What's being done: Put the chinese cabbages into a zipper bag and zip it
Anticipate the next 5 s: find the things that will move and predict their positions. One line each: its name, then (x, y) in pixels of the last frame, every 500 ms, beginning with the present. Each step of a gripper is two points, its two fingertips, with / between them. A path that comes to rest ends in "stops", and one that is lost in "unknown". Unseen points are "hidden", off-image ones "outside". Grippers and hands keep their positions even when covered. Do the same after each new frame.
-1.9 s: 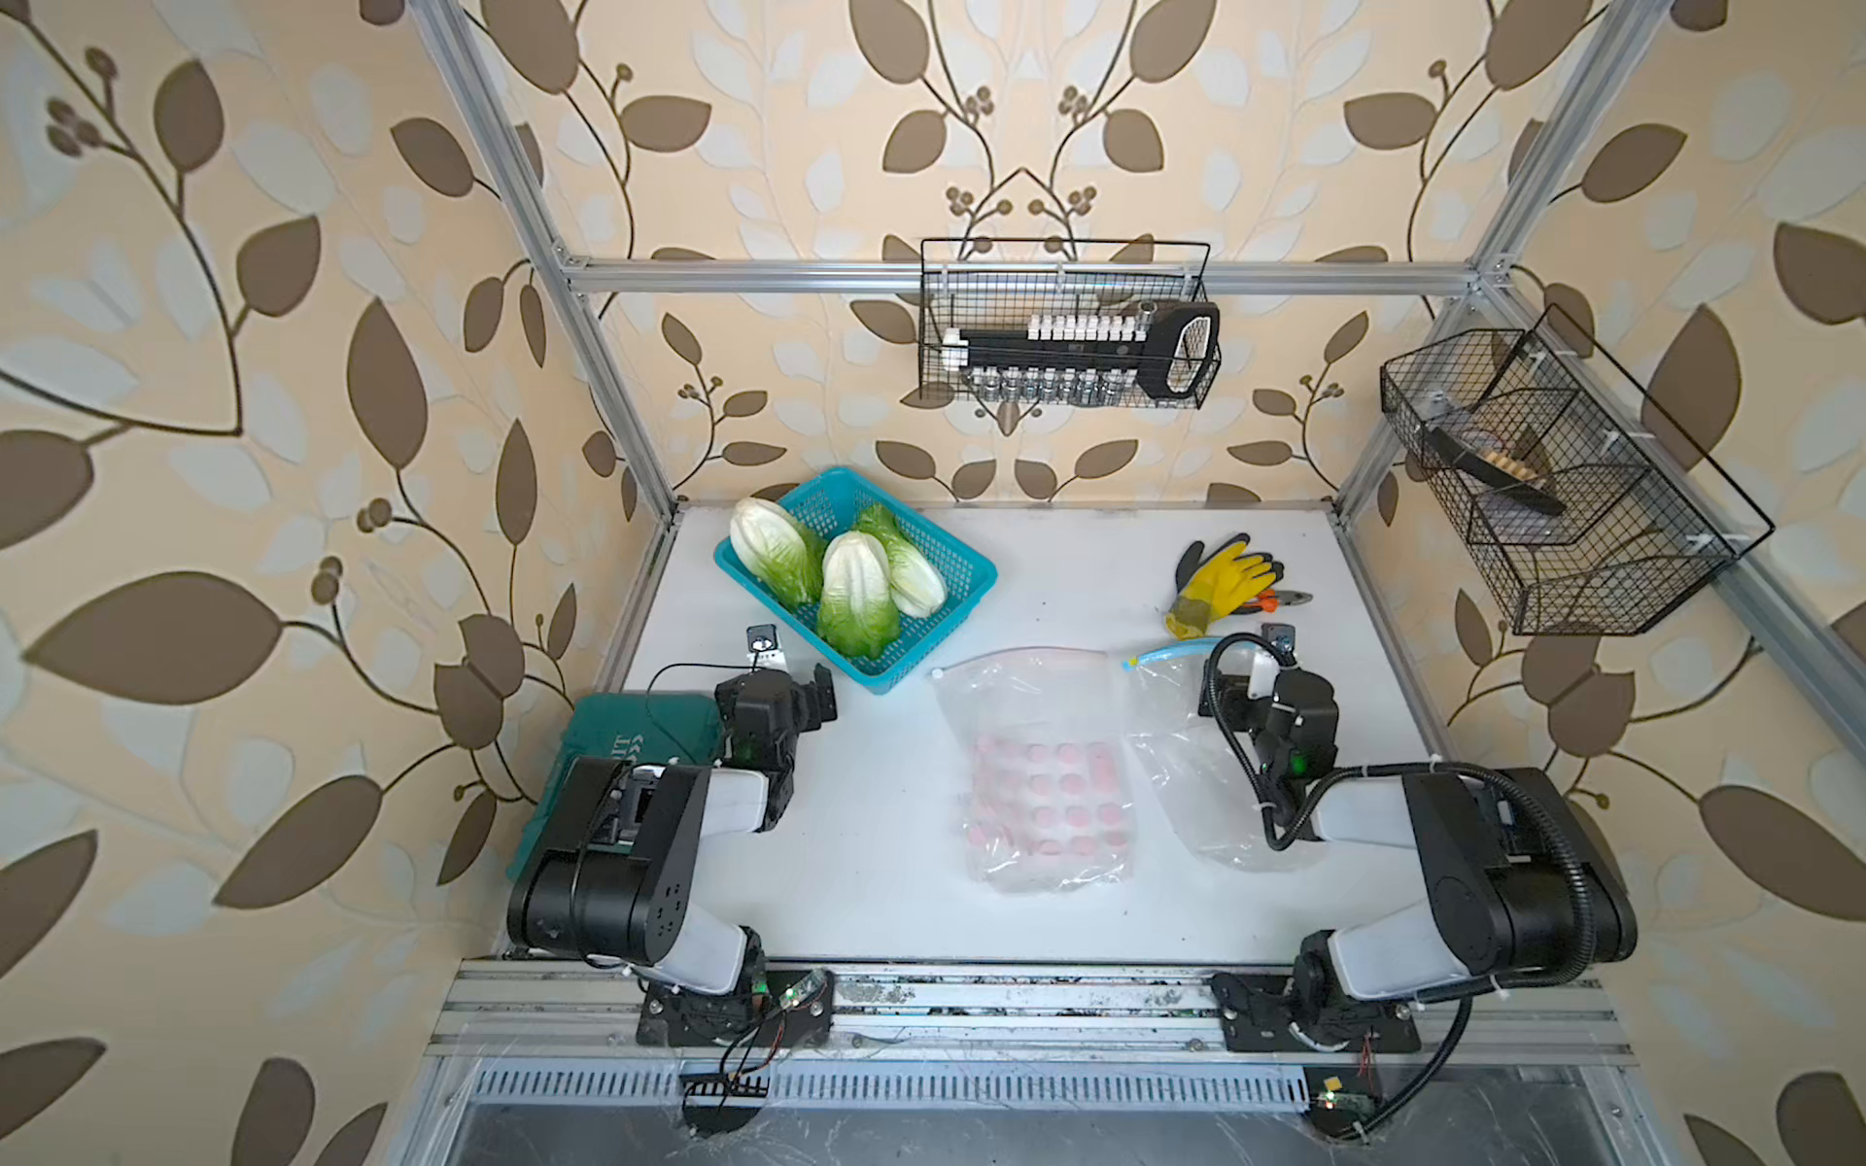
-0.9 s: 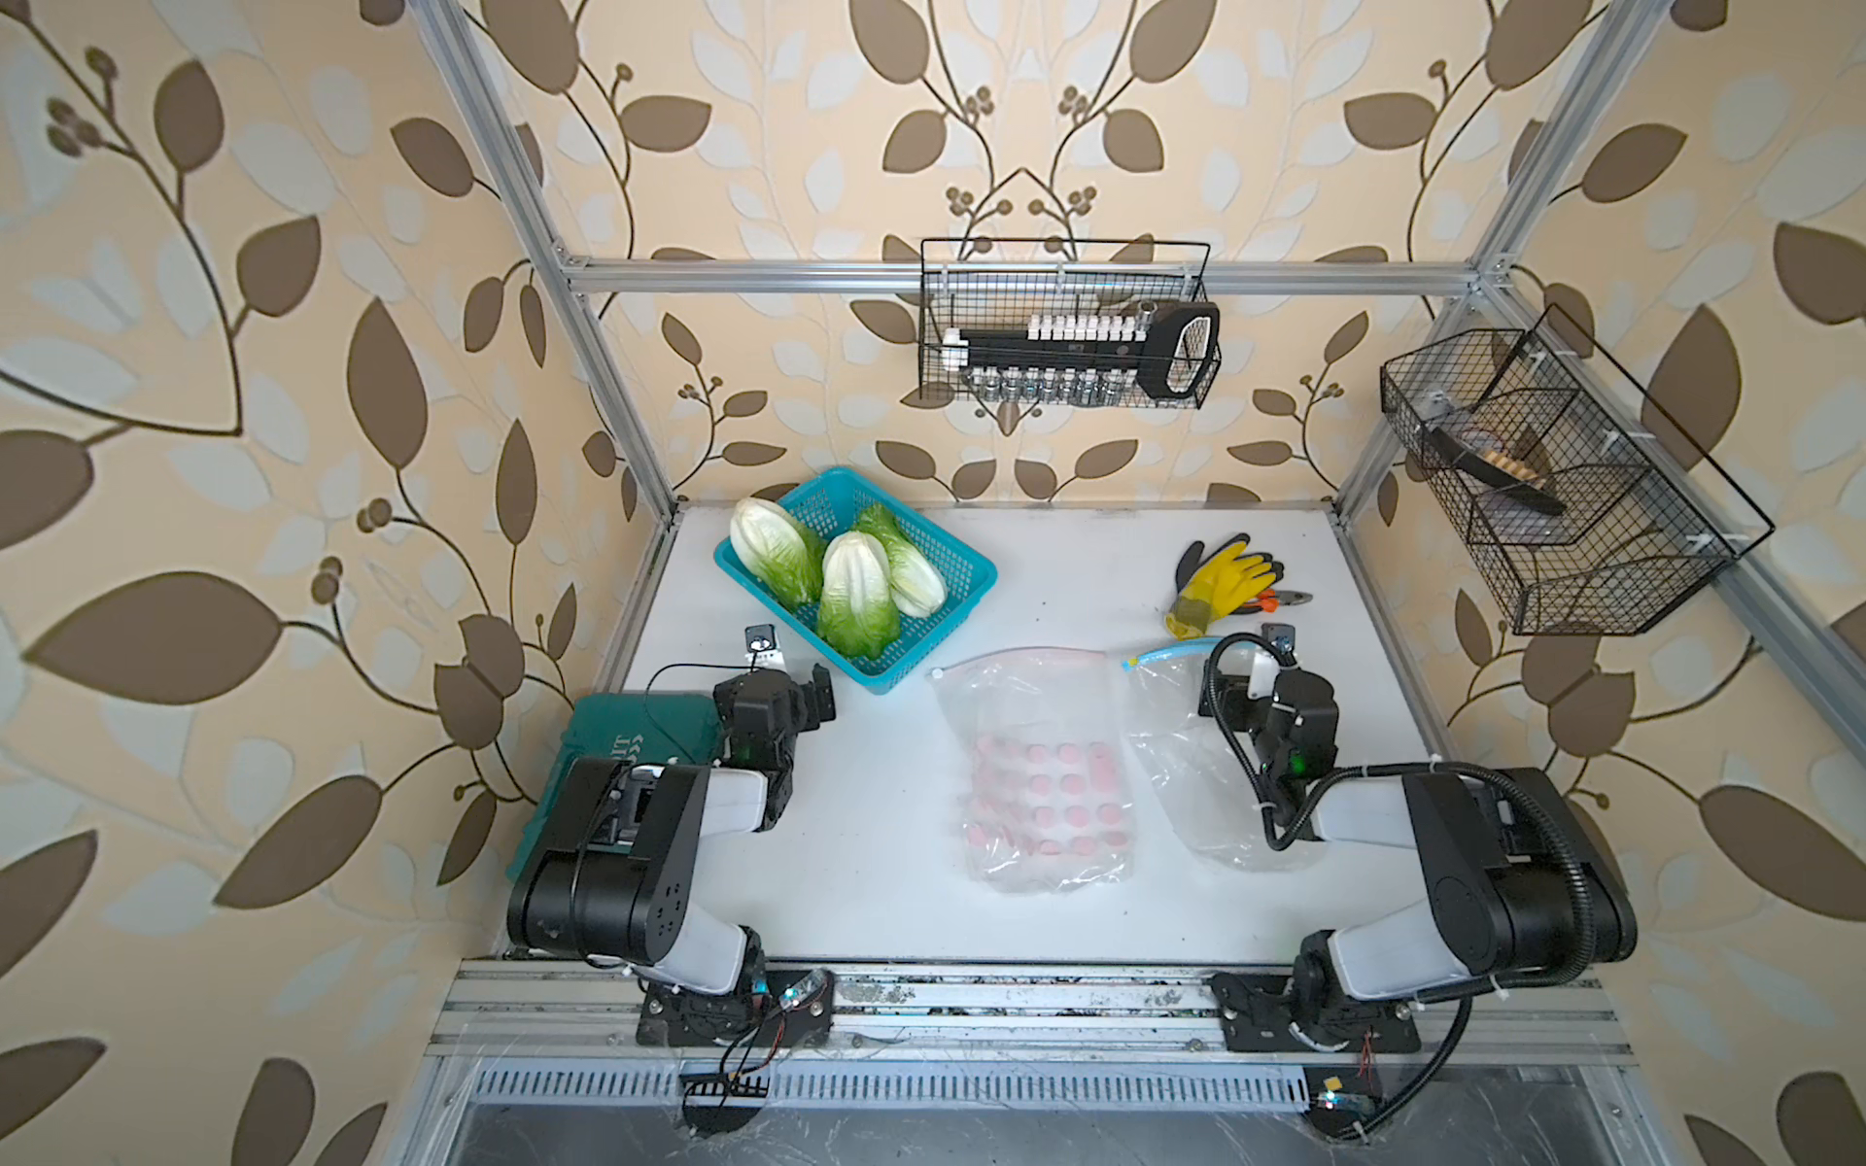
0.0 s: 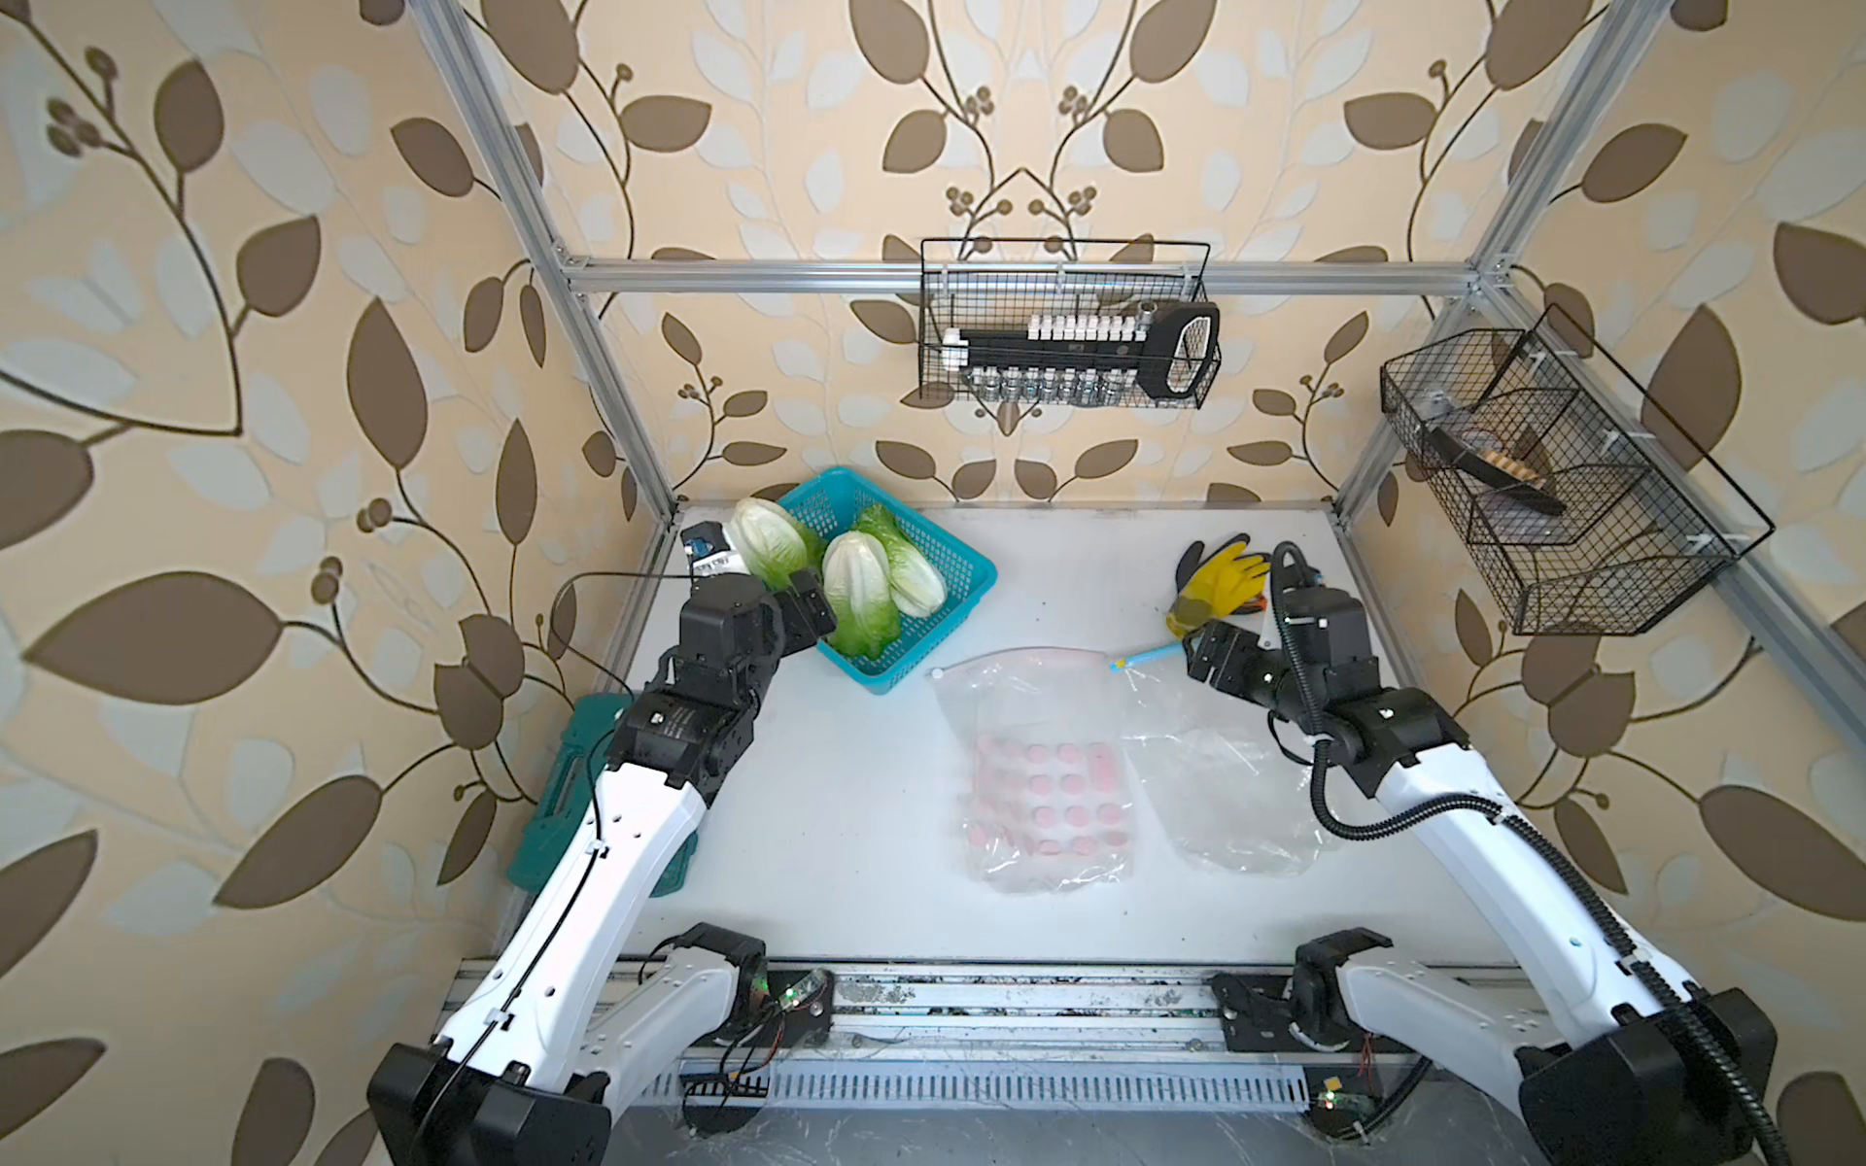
pink-dotted zipper bag: (1041, 767) (1041, 767) (1047, 767) (1018, 732) (1044, 746) (1050, 711) (1037, 665) (1006, 676) (990, 676) (993, 676) (977, 683)
robot's left gripper: (744, 602)/(815, 575) (928, 738)/(1001, 741) (988, 792)/(1016, 796) (984, 731)/(989, 735) (1004, 735)/(1009, 741) (971, 712)/(998, 725) (924, 633)/(968, 615) (922, 641)/(953, 599) (882, 667)/(903, 627) (919, 682)/(937, 644) (955, 655)/(958, 650)
robot's right gripper: (1185, 640)/(1247, 662) (1072, 760)/(1134, 765) (1095, 740)/(1153, 754) (1115, 676)/(1151, 708) (1094, 641)/(1105, 662) (1105, 623)/(1106, 623) (1049, 617)/(1050, 616) (1005, 702)/(1007, 701) (1009, 698)/(1010, 697) (1008, 699)/(1010, 698) (988, 724)/(989, 722)

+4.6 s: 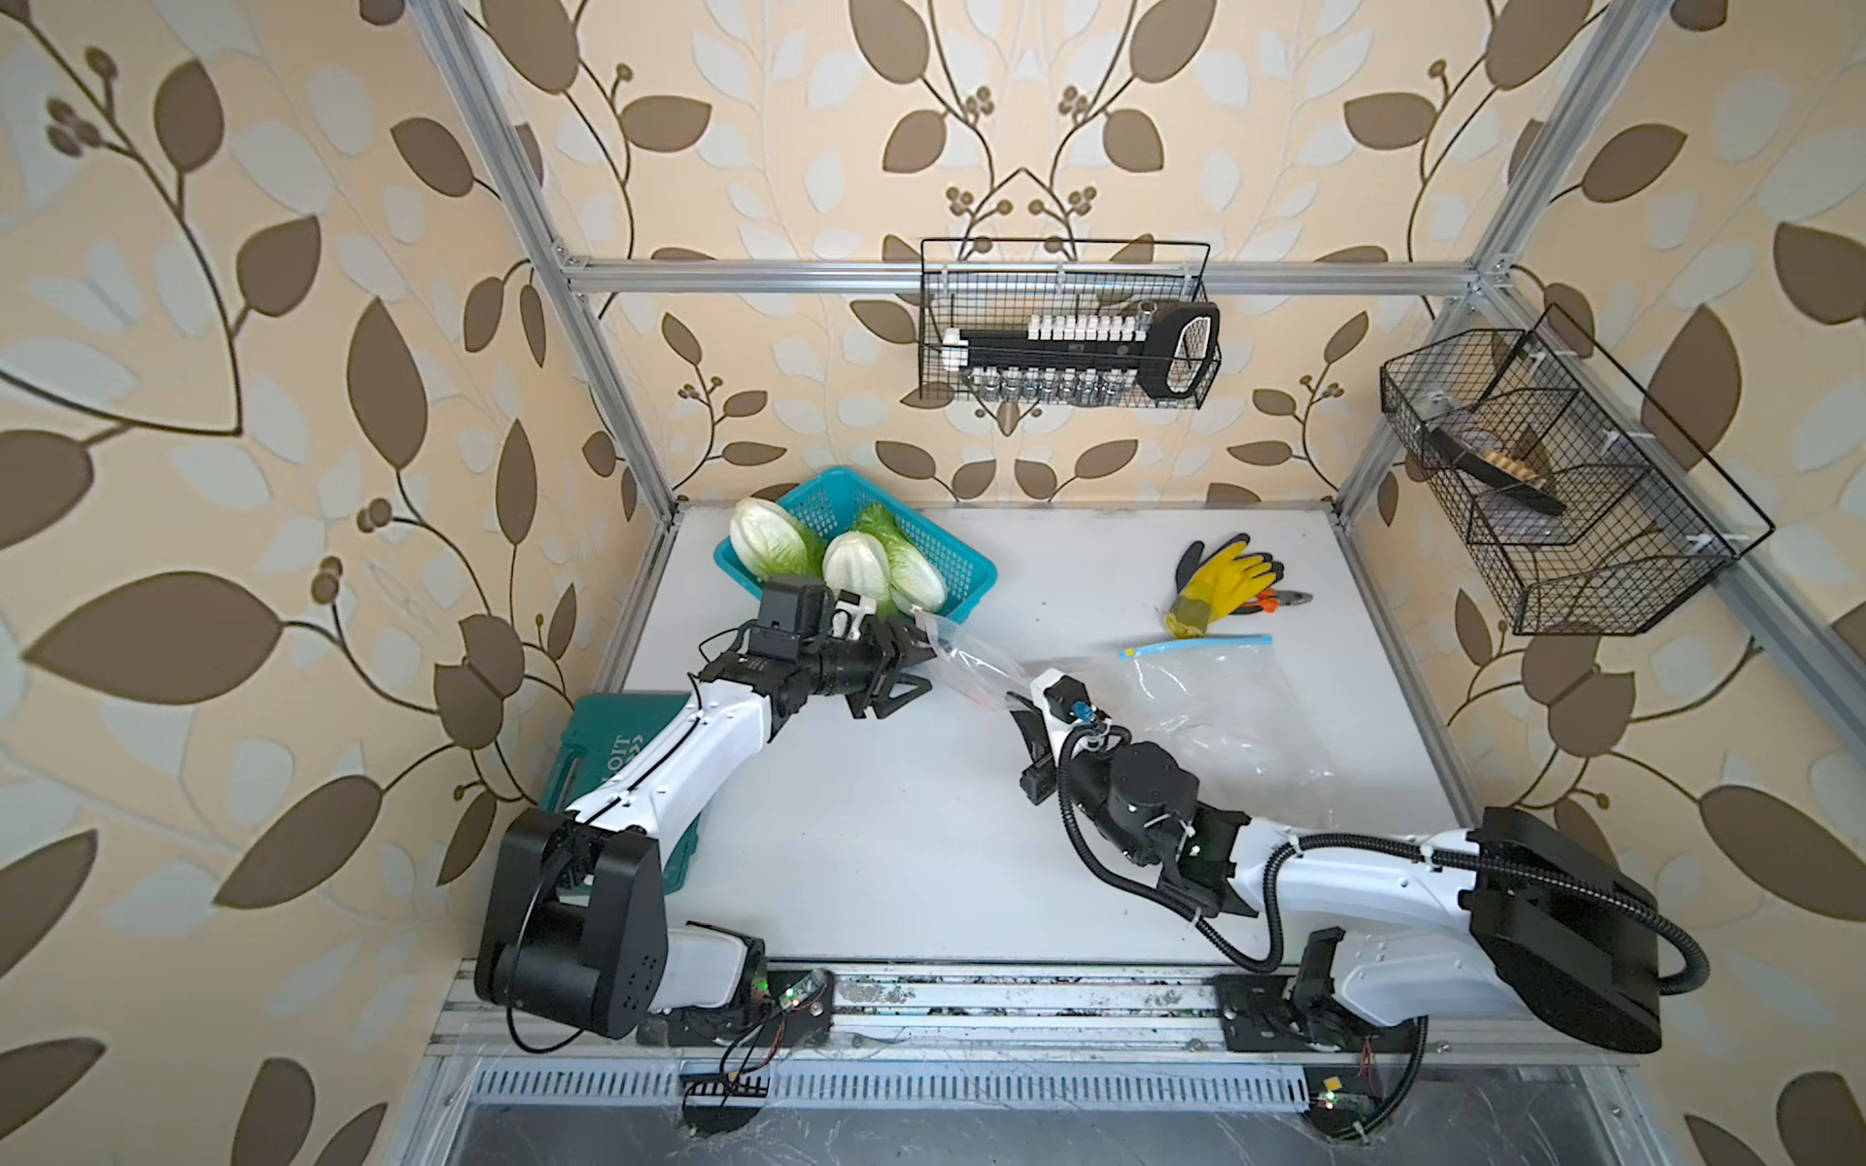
pink-dotted zipper bag: (994, 676) (973, 685) (952, 694) (924, 705) (887, 719) (850, 732) (824, 744) (813, 737) (839, 725) (899, 730) (913, 734)
teal plastic basket: (854, 577) (854, 577) (854, 577) (854, 577) (854, 577) (854, 577) (854, 577) (868, 582) (942, 602) stops
plump chinese cabbage: (854, 595) (854, 595) (854, 595) (854, 595) (854, 595) (854, 595) (854, 595) (871, 597) (952, 628) (971, 635) (971, 635)
leafy chinese cabbage: (901, 566) (901, 566) (901, 566) (901, 566) (901, 566) (901, 566) (901, 566) (913, 566) (976, 582) (991, 586) (991, 586)
pale chinese cabbage: (776, 548) (776, 548) (776, 548) (776, 548) (776, 548) (776, 548) (776, 548) (787, 555) (865, 585) (883, 592) (883, 592)
robot's left gripper: (932, 683)/(950, 648) (951, 634)/(952, 633) (916, 634)/(918, 634) (903, 633)/(904, 632) (890, 649)/(892, 648) (867, 691)/(869, 691) (838, 709)/(840, 709) (817, 699)/(819, 698) (835, 685)/(837, 685) (941, 682)/(943, 683) (962, 690)/(964, 691)
robot's right gripper: (1007, 700)/(1009, 698) (976, 731)/(982, 725) (972, 755)/(1012, 713) (945, 723)/(990, 708) (874, 759)/(917, 746) (1026, 670)/(1078, 681) (940, 609)/(988, 625) (955, 598)/(987, 611) (1058, 618)/(1088, 626) (1030, 633)/(1085, 632) (987, 678)/(1042, 674)

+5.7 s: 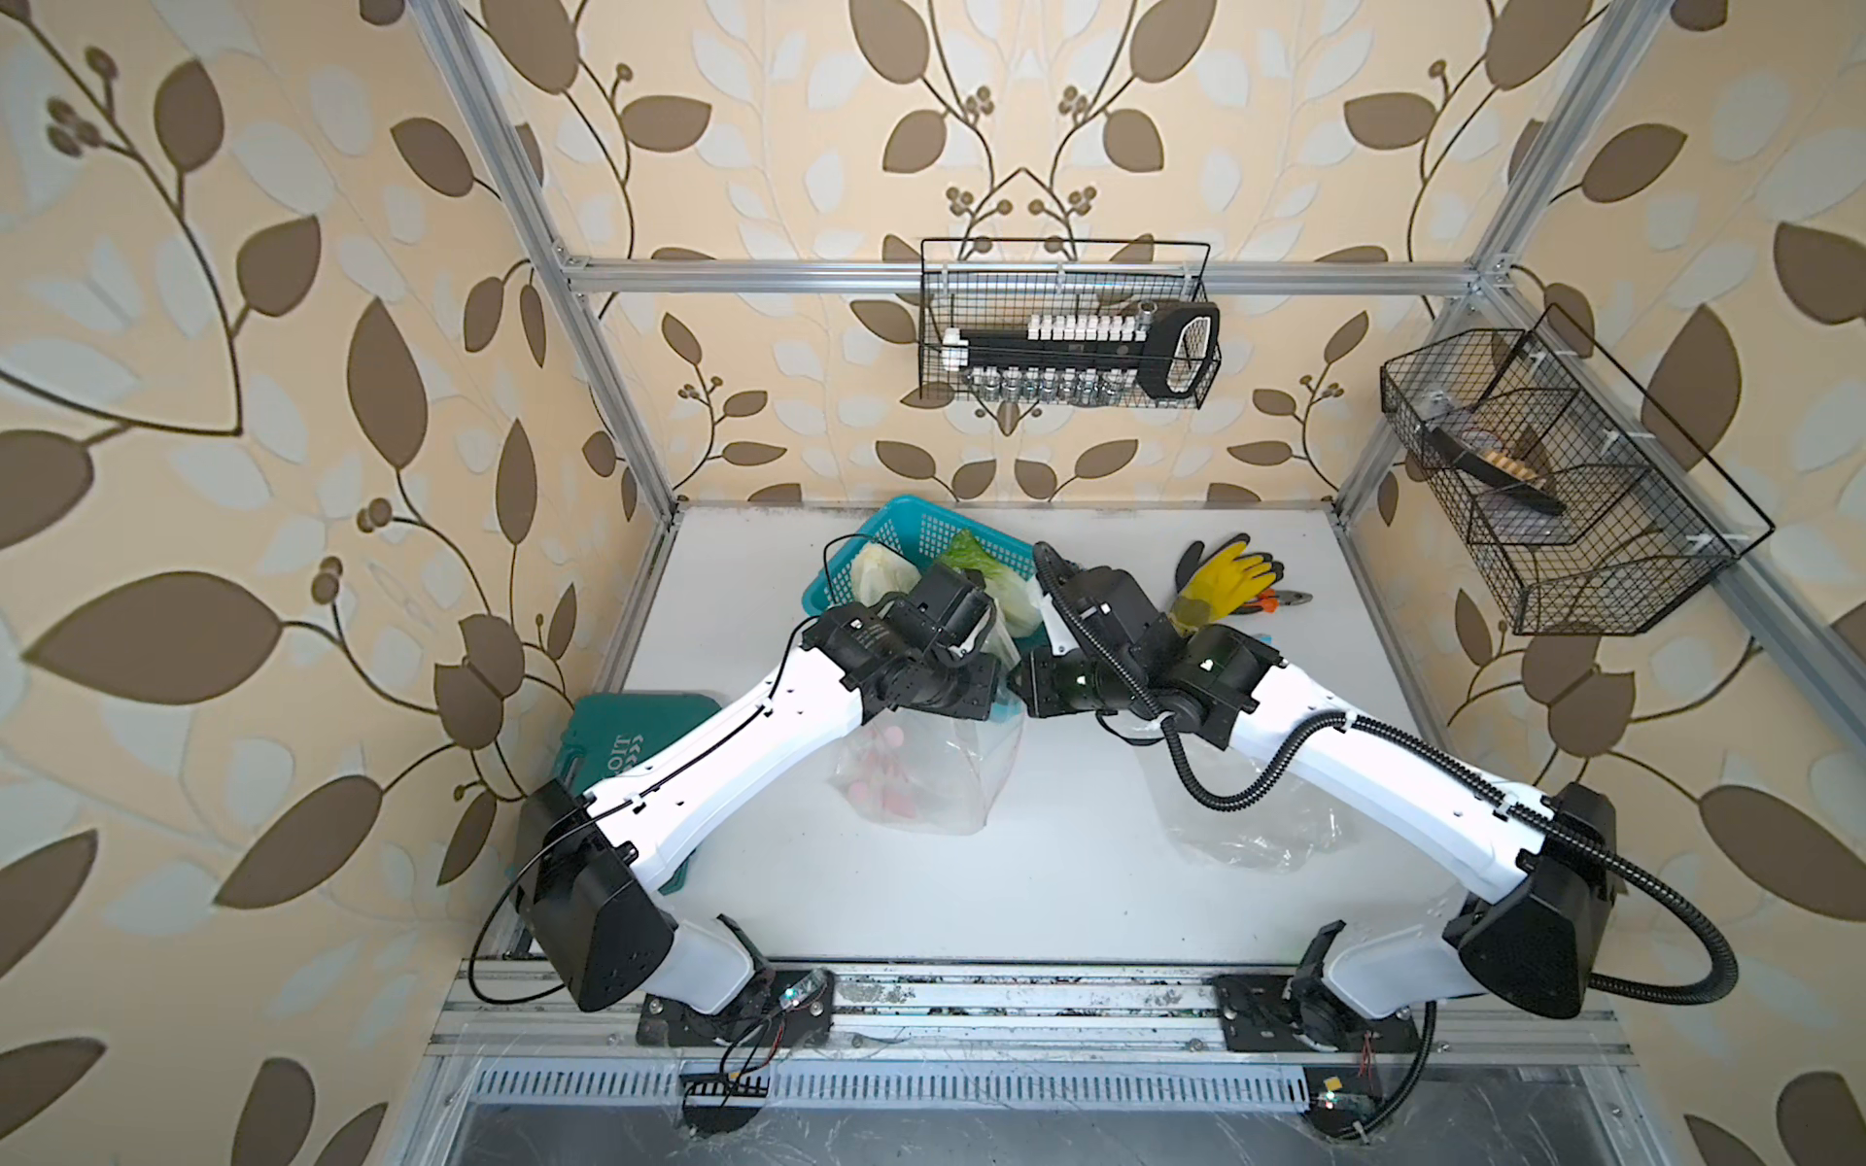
pink-dotted zipper bag: (933, 737) (925, 740) (926, 734) (904, 741) (886, 746) (879, 746) (859, 731) (833, 710) stops
robot's left gripper: (976, 691)/(978, 692) (973, 693)/(974, 693) (969, 691)/(971, 691) (929, 683)/(931, 683) (892, 705)/(935, 712) (934, 723)/(945, 724) (886, 690)/(888, 690) (877, 684)/(879, 684) (860, 683)/(862, 683) stops
robot's right gripper: (1008, 682)/(1020, 681) (987, 689)/(1033, 684) (1014, 680)/(1021, 680) (985, 687)/(986, 687) (967, 702)/(969, 703) (956, 696)/(958, 697) (951, 687)/(981, 688) (964, 654)/(1029, 639) (947, 614)/(979, 604) (993, 549)/(1036, 535) (944, 637)/(1003, 612)

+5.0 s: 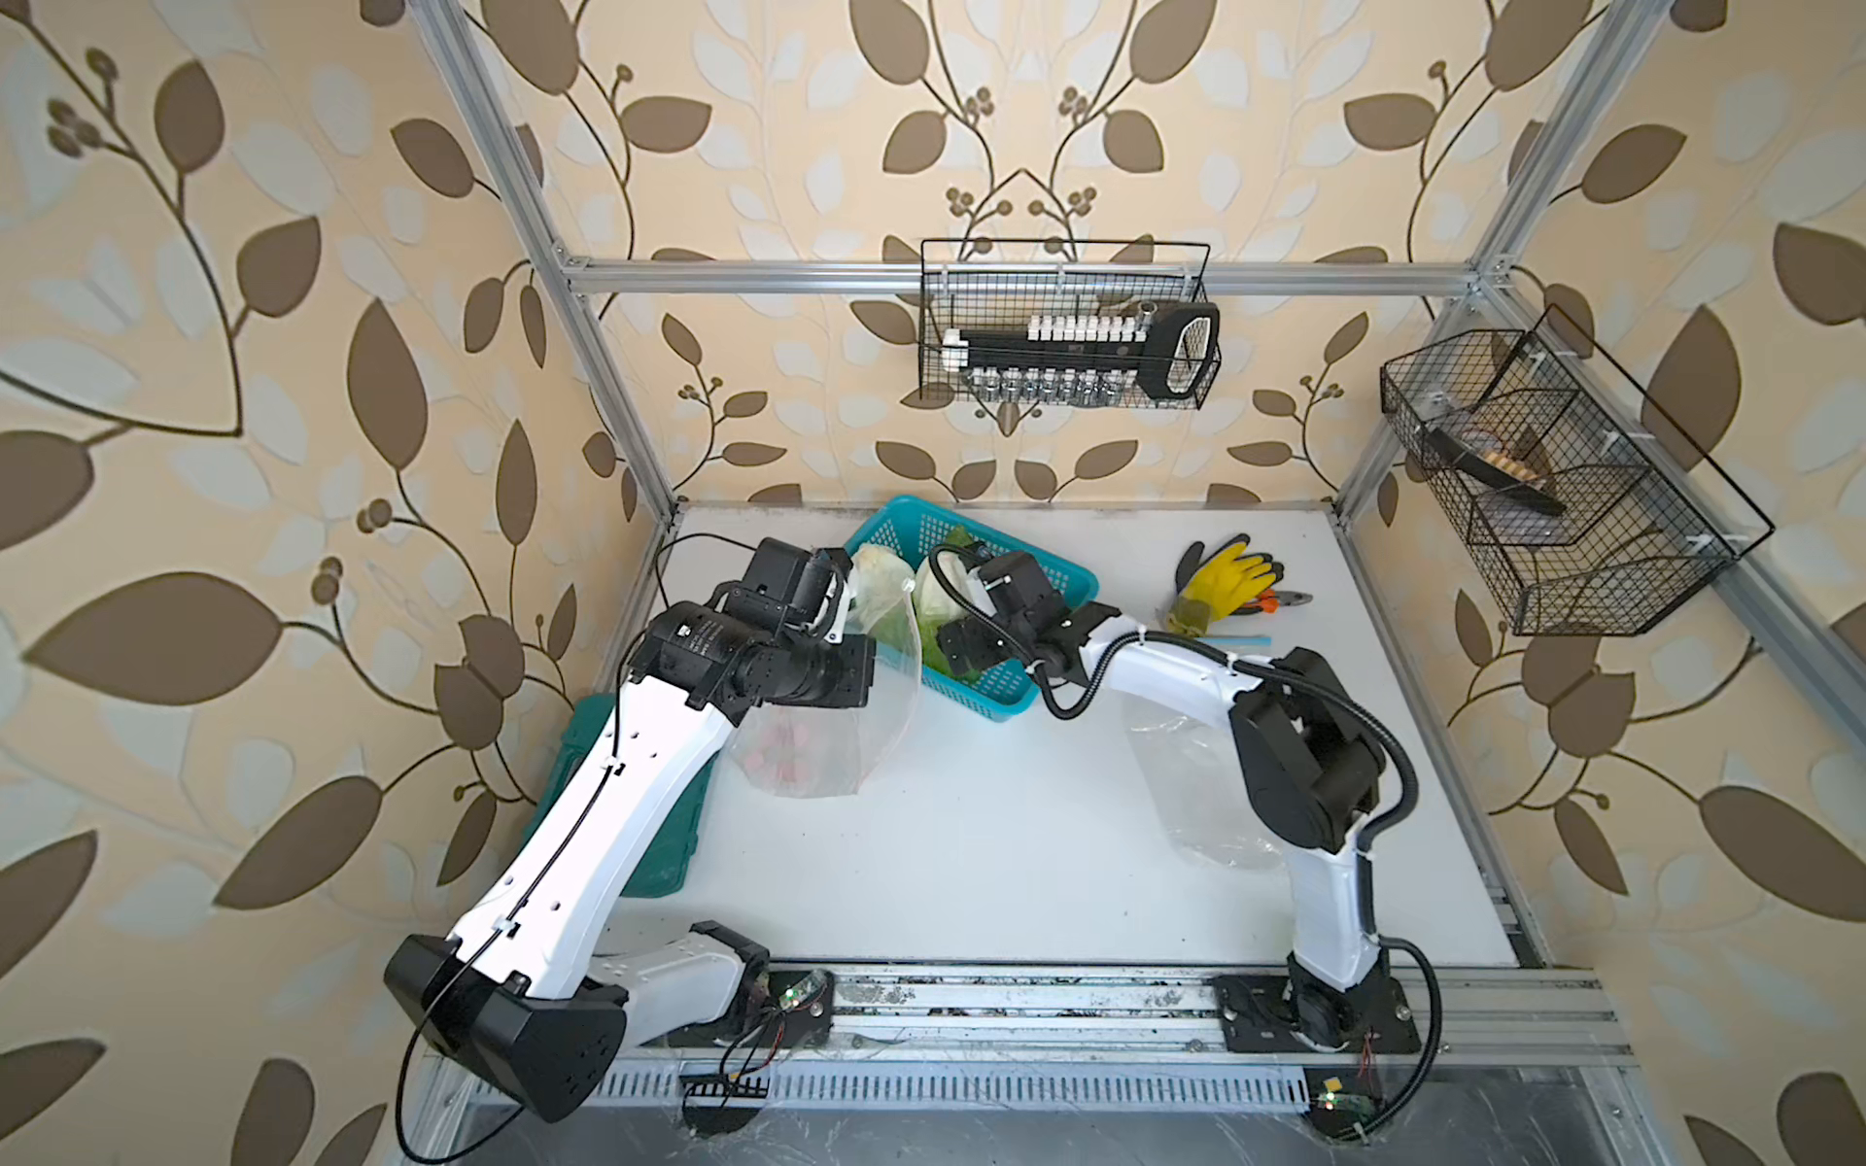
pink-dotted zipper bag: (822, 708) (825, 708) (829, 708) (833, 708) (836, 707) (839, 704) (851, 704) (870, 709) (888, 717) (907, 726) (904, 732)
plump chinese cabbage: (953, 615) (948, 603) (962, 621) (977, 638) (975, 643) (965, 637) (997, 636) (1048, 660) (1023, 684) (997, 708) (951, 714)
robot's left gripper: (863, 678)/(864, 678) (864, 679)/(866, 679) (865, 679)/(867, 679) (875, 679)/(877, 679) (877, 681)/(878, 681) (883, 682)/(884, 682) (904, 672)/(906, 672) (933, 675)/(935, 675) (920, 670)/(922, 670) (980, 693)/(982, 693) (990, 723)/(992, 723)
robot's right gripper: (941, 639)/(999, 614) (953, 623)/(964, 618) (1014, 588)/(1026, 582) (998, 643)/(1018, 623) (975, 669)/(1024, 633) (977, 670)/(1004, 653) (1021, 614)/(1028, 610) (1080, 677)/(1085, 674) (1037, 727)/(1041, 726) (1015, 706)/(1019, 705) (979, 691)/(982, 693)

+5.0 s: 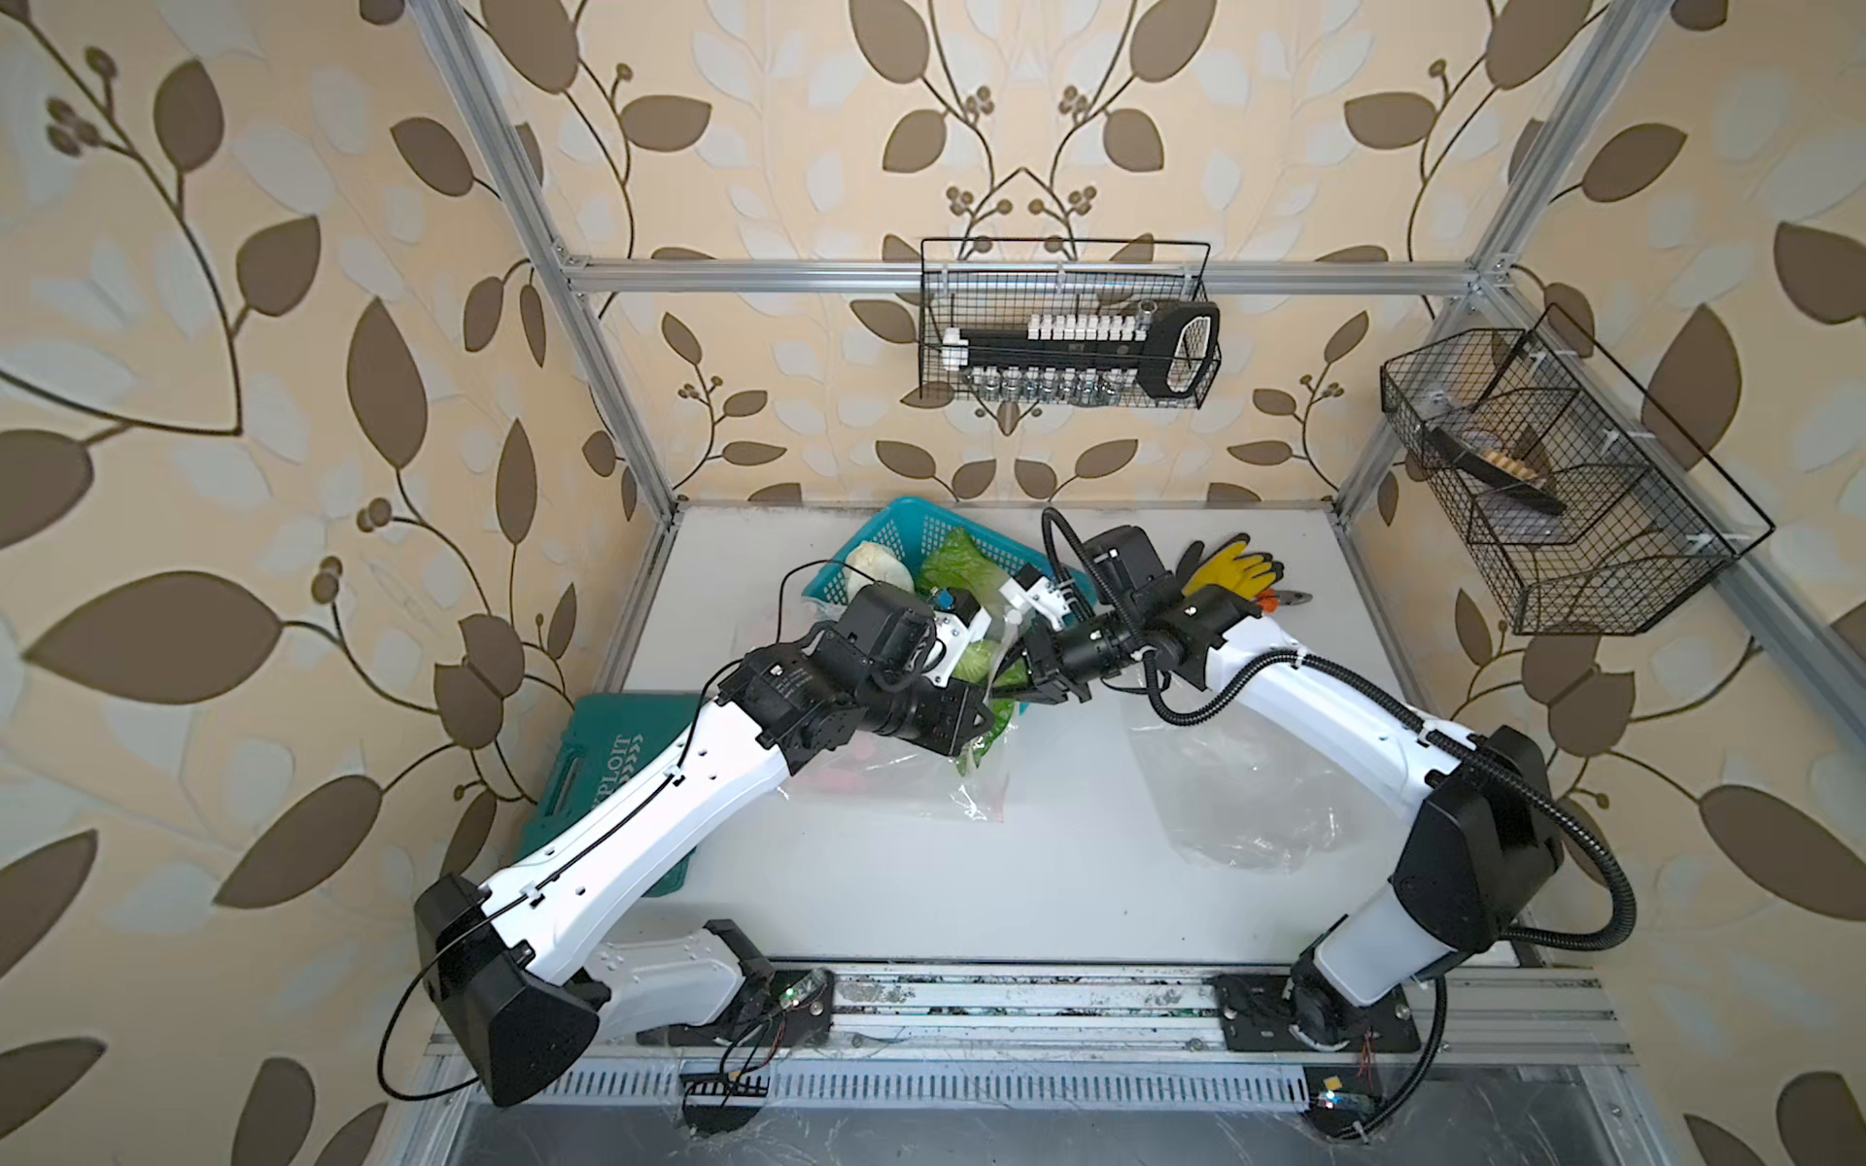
pink-dotted zipper bag: (904, 732) (896, 734) (888, 737) (873, 742) stops
plump chinese cabbage: (951, 714) (931, 735) (911, 757) (877, 767) (860, 778) stops
leafy chinese cabbage: (977, 583) (973, 583) (969, 583) (968, 585) (970, 589) (968, 595) (959, 593) (983, 571) (1014, 583) (1028, 606) (1022, 615)
robot's left gripper: (990, 723)/(992, 723) (943, 683)/(944, 682) (937, 686)/(939, 686) (865, 618)/(867, 618) (894, 689)/(896, 689) (827, 687)/(829, 686) (845, 691)/(847, 691) (852, 690)/(854, 690) (859, 689)/(861, 689) (867, 681)/(869, 680) (879, 686)/(881, 686)
robot's right gripper: (979, 691)/(982, 693) (982, 679)/(1013, 688) (987, 710)/(992, 710) (898, 637)/(899, 637) (973, 612)/(1010, 618) (930, 595)/(989, 590) (947, 606)/(996, 571) (977, 571)/(996, 570) (990, 596)/(1023, 636) (1030, 556)/(1097, 573) (1017, 605)/(1068, 611)

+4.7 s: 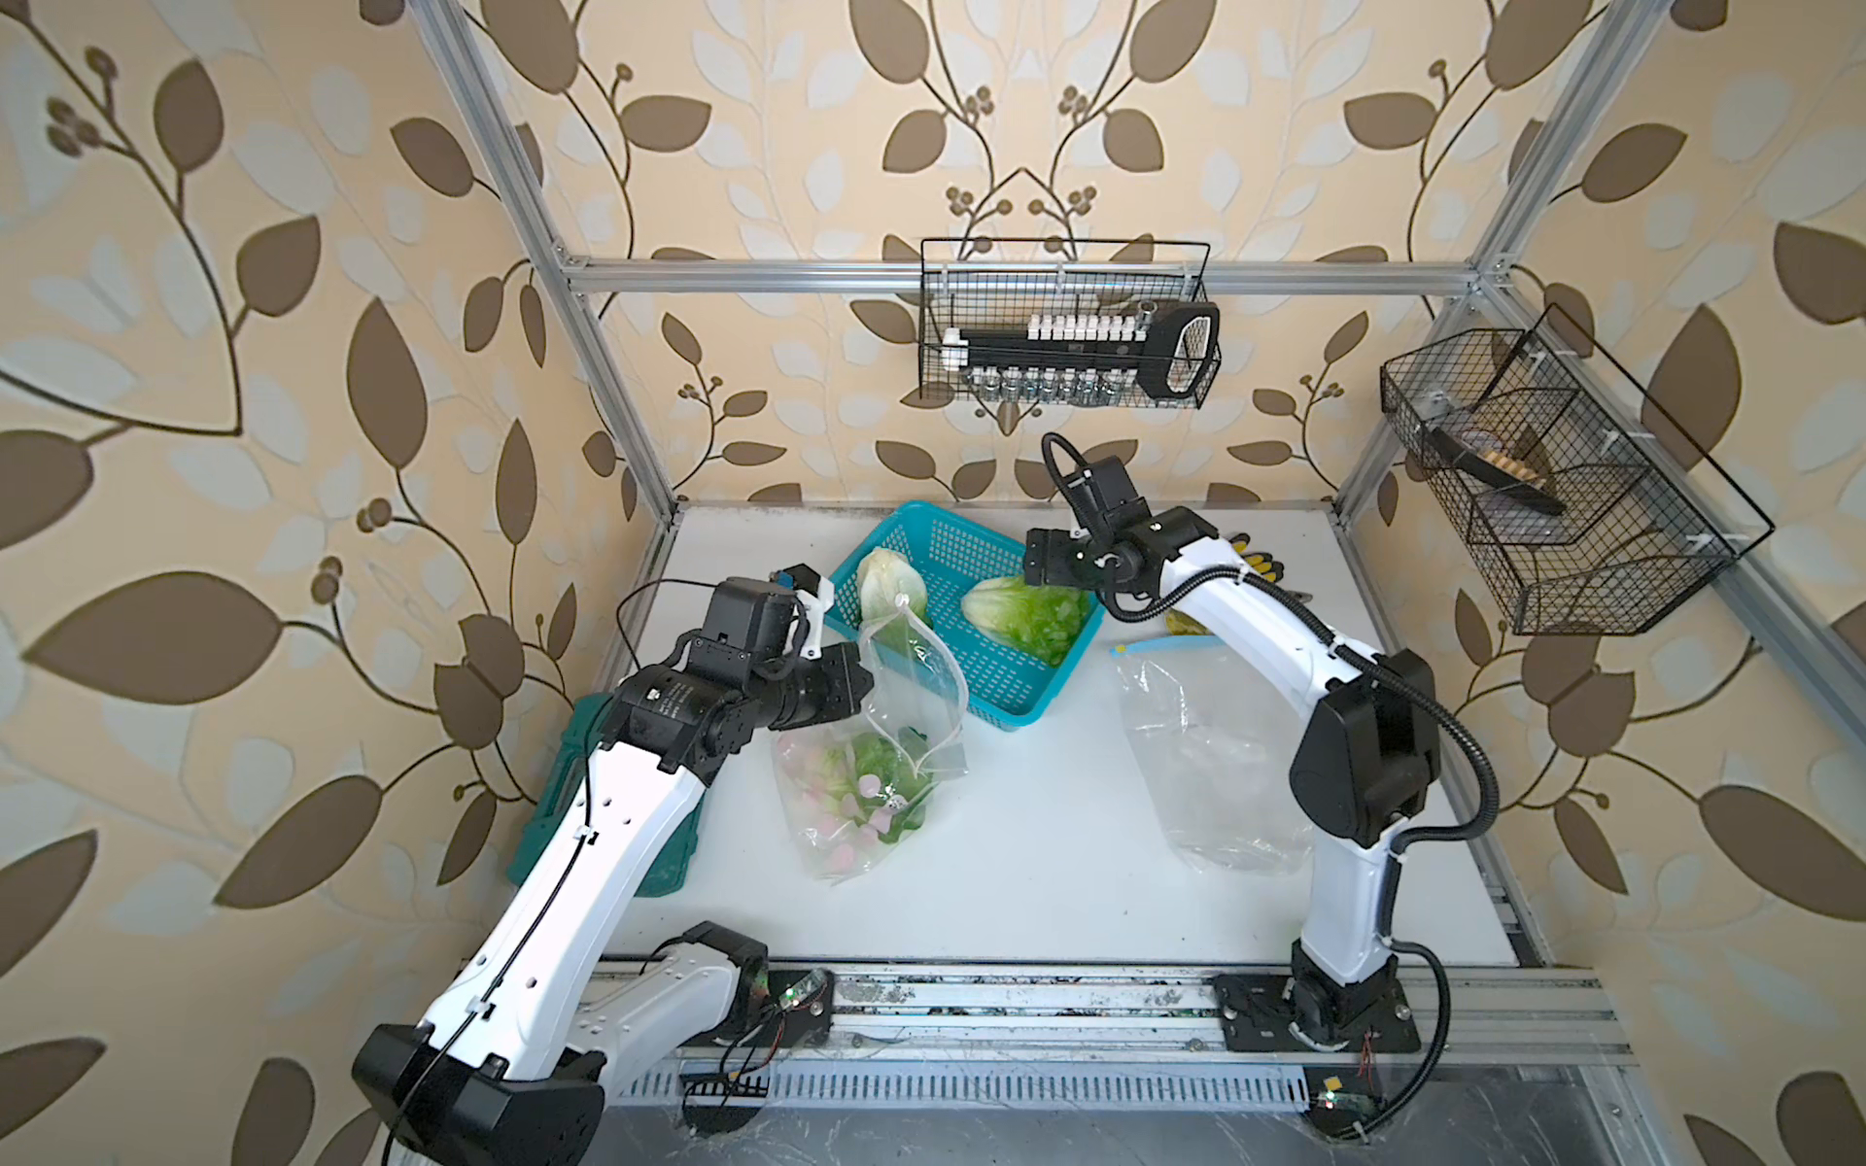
pink-dotted zipper bag: (872, 746) (881, 755) (886, 755) (882, 760) (890, 770) (892, 784) (885, 787) (881, 785) (896, 777) (912, 769) (936, 764)
plump chinese cabbage: (866, 784) (866, 790) (869, 793) (871, 793) (881, 798) (888, 817) (885, 815) (882, 807) (892, 804) (901, 801) (921, 807)
leafy chinese cabbage: (1029, 615) (1018, 615) (1061, 566) (1025, 687) (990, 716) (957, 731) (940, 721) (931, 708) (935, 705) (939, 701) (953, 700)
robot's left gripper: (869, 681)/(870, 681) (891, 692)/(893, 691) (915, 690)/(916, 690) (924, 687)/(926, 687) (973, 718)/(975, 718) (972, 724)/(974, 724) (967, 704)/(968, 704) (943, 674)/(944, 673) (951, 673)/(953, 673) (948, 672)/(953, 671) (908, 617)/(955, 603)
robot's right gripper: (1027, 563)/(1092, 570) (1022, 617)/(1042, 620) (1069, 574)/(1074, 575) (1042, 703)/(1044, 703) (1009, 722)/(1012, 722) (973, 722)/(975, 723) (932, 721)/(956, 727) (1015, 727)/(1040, 730) (954, 790)/(977, 788) (983, 745)/(985, 745) (1091, 705)/(1093, 705)

